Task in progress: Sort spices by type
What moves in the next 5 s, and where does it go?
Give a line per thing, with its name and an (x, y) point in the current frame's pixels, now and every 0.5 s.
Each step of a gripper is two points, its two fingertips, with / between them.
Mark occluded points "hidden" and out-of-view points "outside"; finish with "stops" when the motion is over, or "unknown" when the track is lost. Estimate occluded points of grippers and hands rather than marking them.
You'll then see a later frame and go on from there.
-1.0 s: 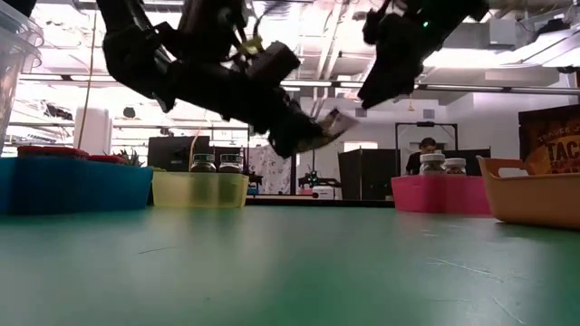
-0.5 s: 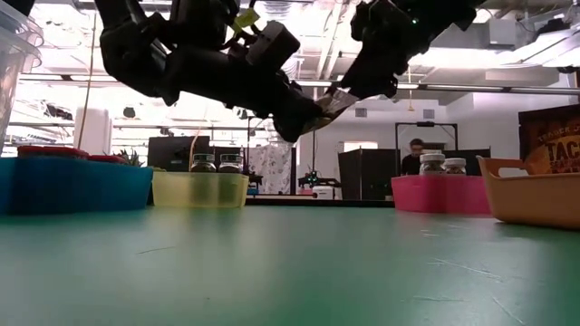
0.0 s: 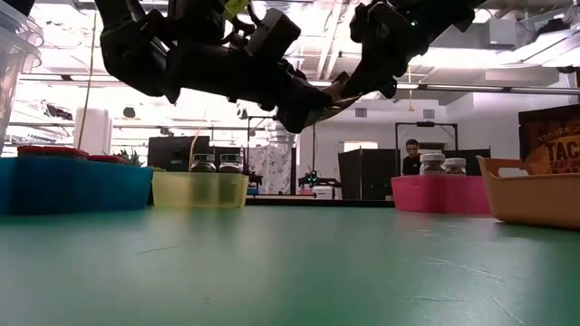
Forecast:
brown seasoning packet: (330, 100) (390, 101) (451, 103) (505, 102) (545, 120) (551, 141) (542, 152) stops
robot's left gripper: (326, 95)/(327, 96) (320, 88)/(333, 99) (310, 63)/(321, 67) (294, 60)/(304, 63) (294, 61)/(304, 64) (294, 60)/(304, 63) (289, 53)/(299, 52) (274, 44)/(275, 38) (210, 67)/(209, 61) (172, 73)/(166, 63) (151, 82)/(132, 67)
robot's right gripper: (342, 96)/(343, 97) (371, 93)/(371, 93) (457, 89)/(457, 89) (493, 64)/(493, 64) (556, 100)/(556, 100) (559, 133)/(554, 135) (541, 114)/(536, 118) (451, 68)/(447, 77) (437, 67)/(434, 75) (463, 47)/(460, 54) (463, 34)/(459, 42)

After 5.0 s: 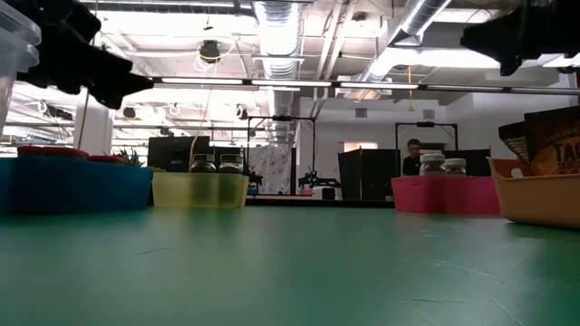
robot's left gripper: (151, 82)/(132, 67) (142, 91)/(118, 79) (144, 91)/(120, 83) stops
robot's right gripper: (463, 34)/(459, 42) (455, 51)/(452, 59) (455, 74)/(452, 81) (461, 106)/(459, 111) (466, 119)/(464, 124) stops

